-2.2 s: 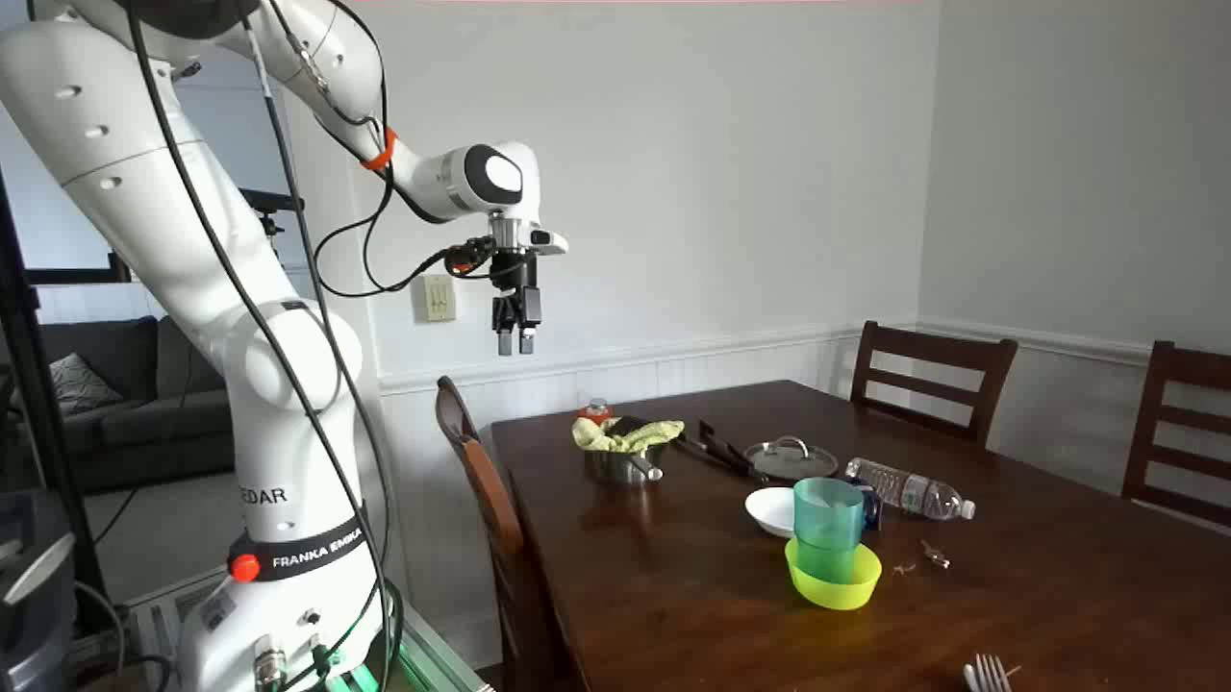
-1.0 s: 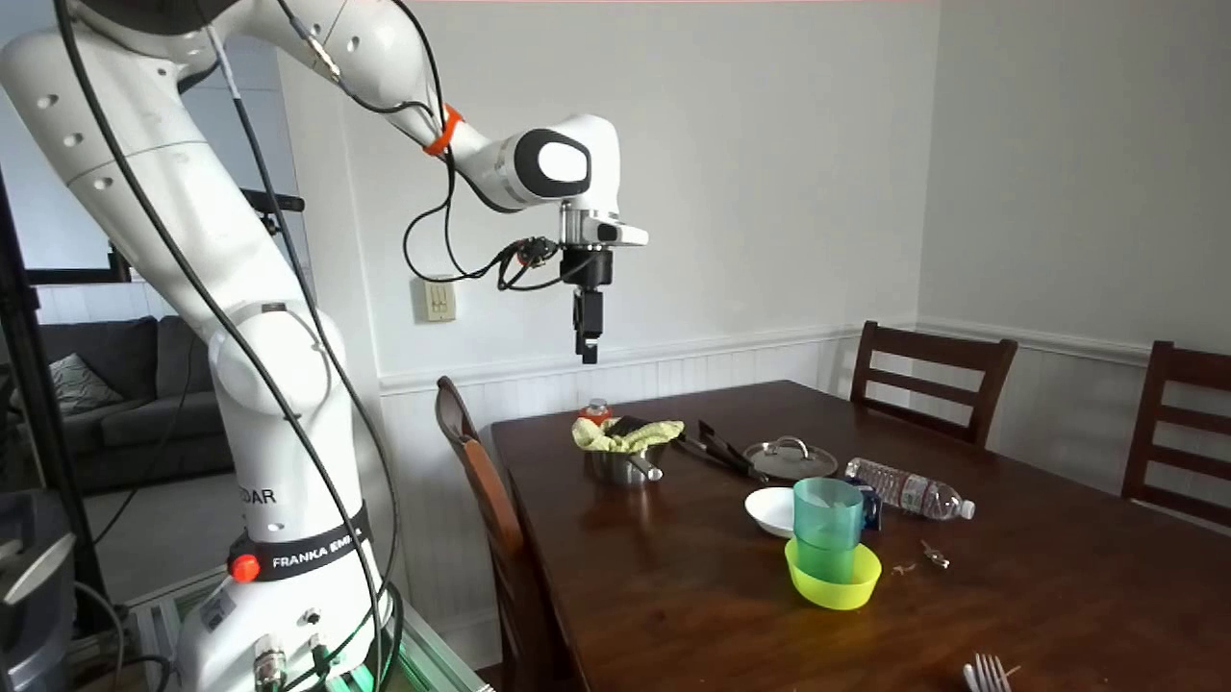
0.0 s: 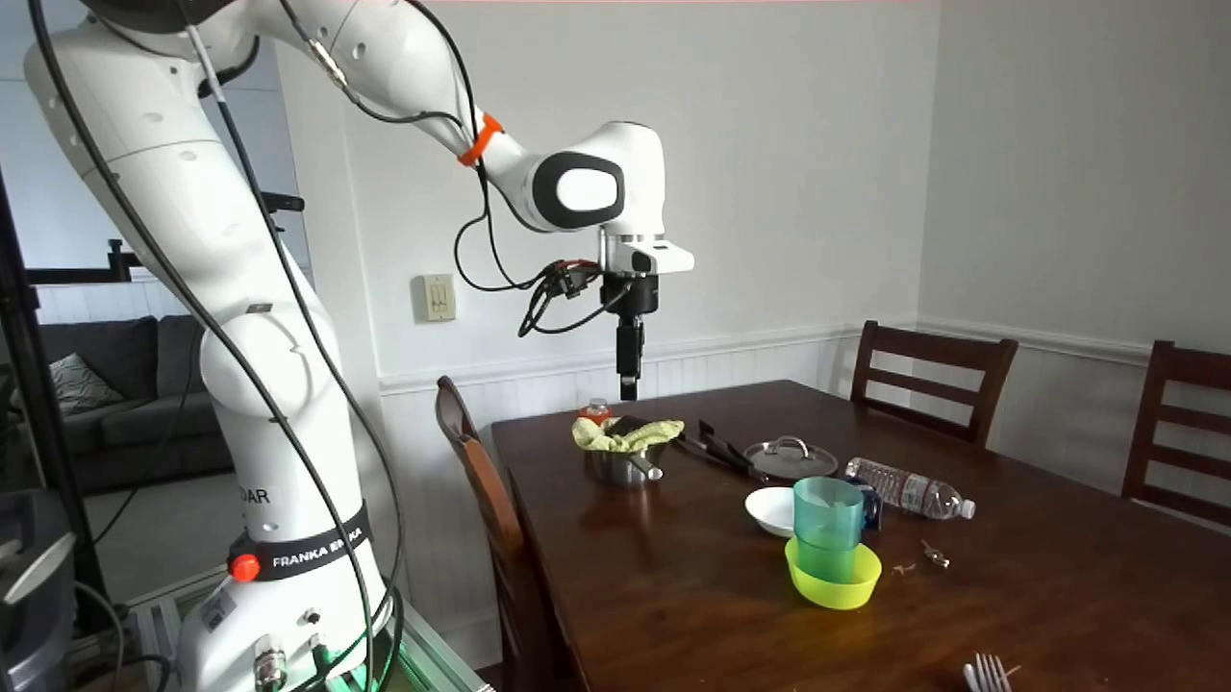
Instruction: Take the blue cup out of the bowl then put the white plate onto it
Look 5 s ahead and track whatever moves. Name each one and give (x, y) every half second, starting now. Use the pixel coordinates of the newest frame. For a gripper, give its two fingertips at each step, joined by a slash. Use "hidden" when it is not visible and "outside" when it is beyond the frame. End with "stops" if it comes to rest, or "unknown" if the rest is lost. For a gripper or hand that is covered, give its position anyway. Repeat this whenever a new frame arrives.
gripper: (631, 399)/(636, 380) (644, 400)/(647, 381) (704, 428)/(702, 405) (756, 459)/(750, 430) (765, 463)/(759, 434) (787, 483)/(782, 452) (814, 515)/(806, 484) (822, 530)/(817, 496) (825, 549)/(823, 517) (824, 553)/(824, 540) (831, 548)/(831, 545)

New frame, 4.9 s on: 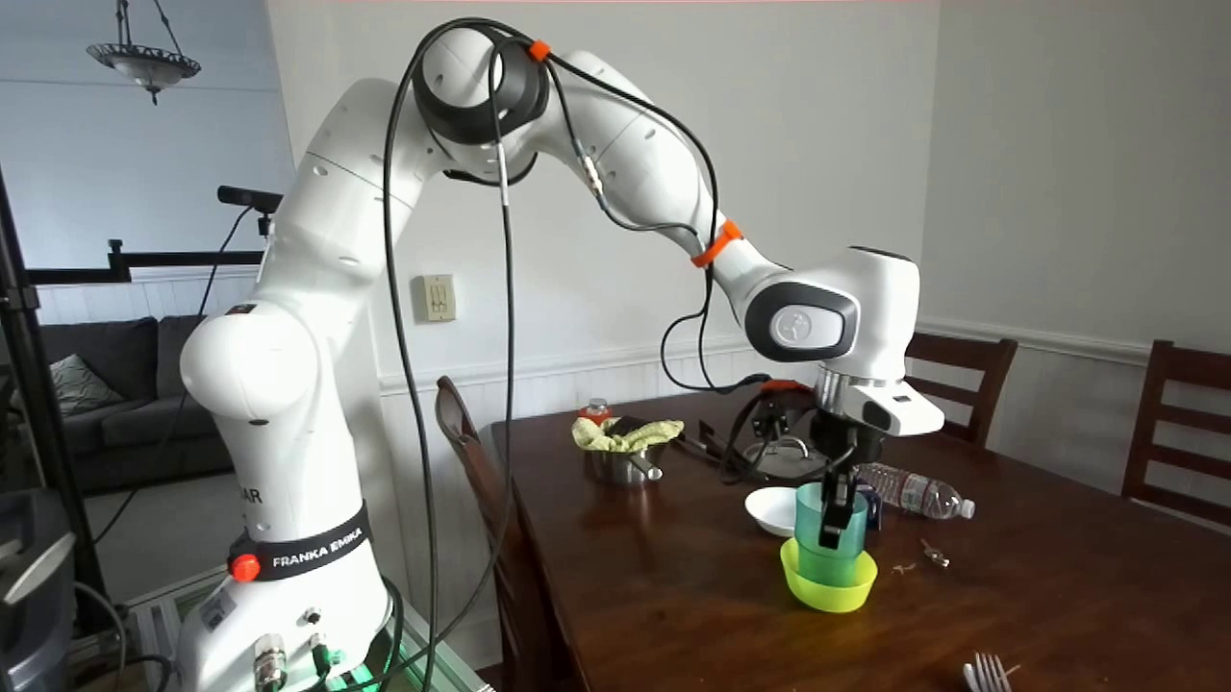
translucent blue cup: (829, 536) (836, 534) (842, 505) (867, 476) (887, 487) (920, 510) (967, 534) (987, 556) (989, 568) (987, 575) (985, 582)
gripper: (829, 547)/(829, 544) (835, 545)/(835, 543) (839, 513)/(839, 511) (860, 472)/(860, 470) (886, 492)/(886, 490) (890, 498)/(891, 496) (955, 528)/(956, 526) (983, 561)/(984, 558) (977, 575)/(978, 573) (975, 583)/(977, 581) (978, 590)/(987, 572)

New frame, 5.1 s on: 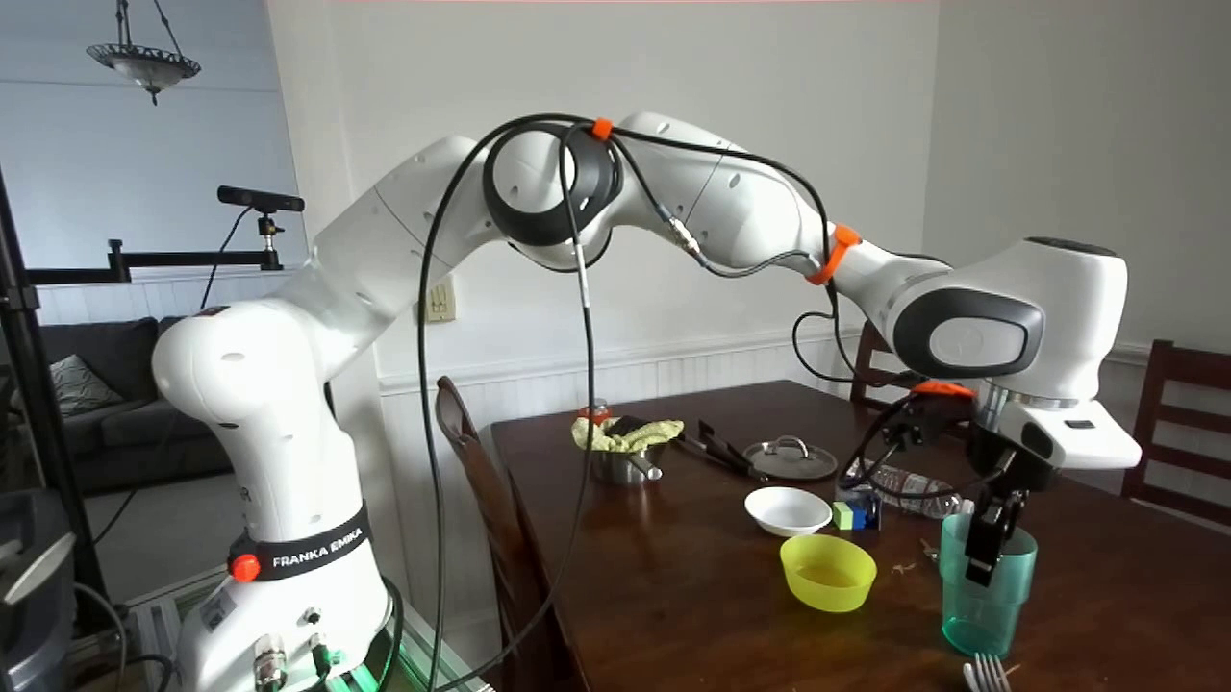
gripper: (979, 584)/(991, 561) (974, 518)/(989, 481) (923, 480)/(916, 448) (876, 492)/(859, 460) (829, 511)/(809, 480) (818, 514)/(797, 483) (817, 508)/(791, 478) (825, 509)/(790, 479) (835, 528)/(795, 496) stops

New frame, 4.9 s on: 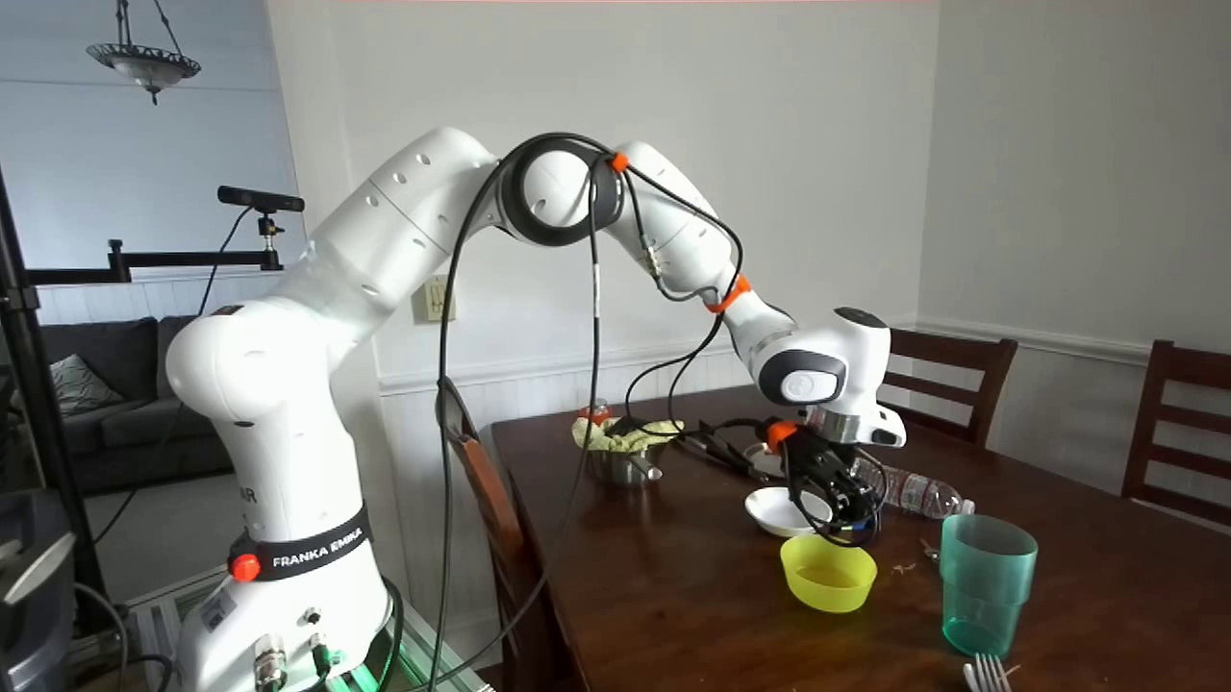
small white plate: (789, 511) (784, 509) (781, 507) (784, 506) (788, 501) (790, 484) (794, 462) (803, 459) (809, 493) (818, 525) (818, 534)
gripper: (834, 532)/(796, 501) (821, 534)/(801, 516) (823, 538)/(802, 519) (821, 539)/(806, 525) (814, 523)/(810, 519) (811, 514)/(808, 510) (820, 481)/(817, 478) (833, 475)/(830, 472) (837, 519)/(833, 515) (846, 550)/(843, 546) (847, 559)/(843, 555)

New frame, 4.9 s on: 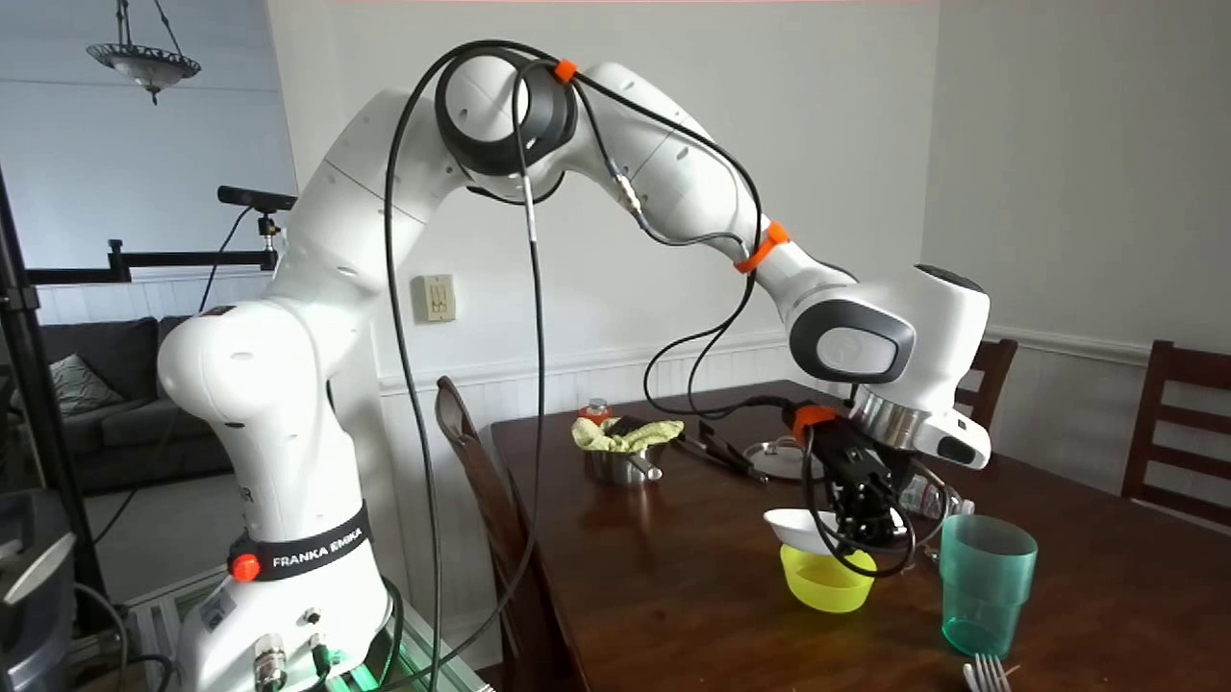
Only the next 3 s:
gripper: (845, 558)/(842, 553) (849, 572)/(845, 567) (851, 581)/(848, 577) (866, 593)/(843, 564) (878, 596)/(835, 544) (879, 530)/(833, 491) (843, 439)/(799, 423)

